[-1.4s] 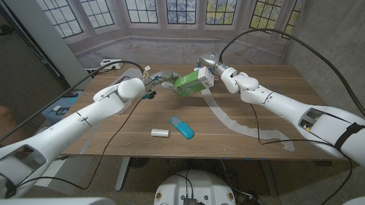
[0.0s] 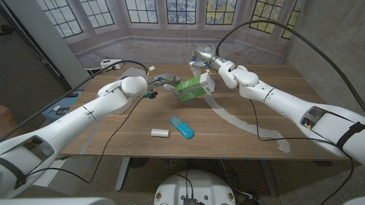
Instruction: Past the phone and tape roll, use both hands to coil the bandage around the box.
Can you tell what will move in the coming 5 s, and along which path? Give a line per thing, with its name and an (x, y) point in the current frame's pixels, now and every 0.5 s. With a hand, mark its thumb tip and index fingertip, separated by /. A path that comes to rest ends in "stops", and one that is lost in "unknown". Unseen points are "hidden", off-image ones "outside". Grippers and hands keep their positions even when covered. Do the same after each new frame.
white bandage strip: (223, 114) (221, 112) (219, 110) (218, 108) (218, 107) stops
right robot hand: (190, 63)/(192, 60) (188, 61)/(190, 57) (186, 58)/(188, 55) (184, 56)/(186, 53) (184, 55)/(186, 52) (185, 56)/(187, 53) (185, 58)/(187, 55) (185, 59)/(186, 56) (183, 59)/(185, 56) (181, 61)/(183, 58) (178, 64)/(181, 61)

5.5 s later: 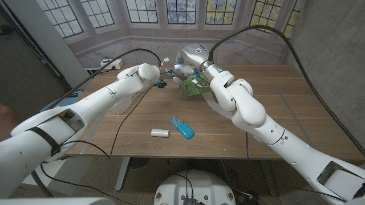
green and white box: (200, 85) (200, 81) (201, 78) (201, 75) (202, 71) (203, 69) (204, 66) (205, 64) (206, 63) (207, 61) (208, 59)
white bandage strip: (212, 103) (210, 99) (209, 95) (208, 91) (207, 87) (204, 83) (202, 79) (201, 77) stops
left robot hand: (186, 89)/(189, 78) (186, 85)/(189, 74) (187, 82)/(190, 70) (187, 78)/(190, 67) (188, 75)/(190, 63) (188, 72)/(190, 61) (189, 71)/(191, 59) (190, 69)/(193, 56) (191, 67)/(194, 55) (192, 66)/(194, 53) (192, 64)/(194, 51)
right robot hand: (176, 67)/(179, 63) (175, 69)/(178, 66) (176, 73)/(179, 69) (176, 76)/(179, 72) (177, 79)/(180, 76) (180, 83)/(183, 79) (183, 86)/(187, 83) (187, 90)/(190, 87) (189, 94)/(192, 90) (192, 98)/(195, 94) (194, 102)/(198, 98)

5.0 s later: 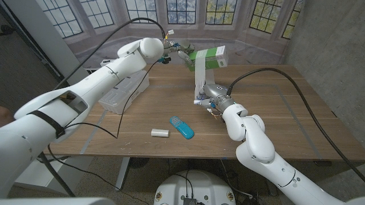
green and white box: (208, 59) (208, 57) (207, 56) (207, 55) (206, 55) (205, 55) (205, 55) (205, 57) (205, 60) (205, 62) (204, 66)
left robot hand: (192, 64)/(194, 51) (191, 62)/(194, 49) (190, 61)/(193, 48) (189, 61)/(192, 47) (189, 62)/(192, 48) (188, 62)/(191, 49) (188, 63)/(190, 49) (188, 65)/(190, 51) (188, 68)/(191, 54) (188, 70)/(191, 57) (187, 73)/(190, 60)
right robot hand: (194, 102)/(198, 98) (196, 104)/(200, 100) (198, 104)/(202, 100) (201, 105)/(205, 101) (204, 105)/(208, 101) (207, 105)/(210, 101) (210, 105)/(213, 101) (212, 102)/(215, 98) (213, 98)/(216, 94) (214, 95)/(217, 91) (215, 92)/(218, 88)

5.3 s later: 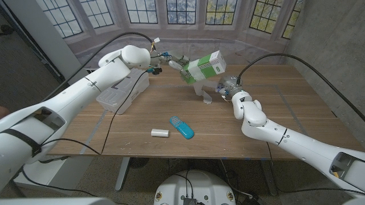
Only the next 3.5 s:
green and white box: (204, 67) (204, 69) (203, 73) (202, 77) (202, 80) (202, 83) (202, 86) (202, 88)
white bandage strip: (201, 81) (202, 82) (202, 84) (201, 86) (201, 87) (201, 89) stops
left robot hand: (186, 74)/(190, 61) (188, 77)/(190, 63) (187, 80)/(190, 67) (186, 83)/(190, 71) (186, 85)/(190, 73) (186, 88)/(191, 76) (187, 91)/(191, 78) (188, 93)/(192, 81)

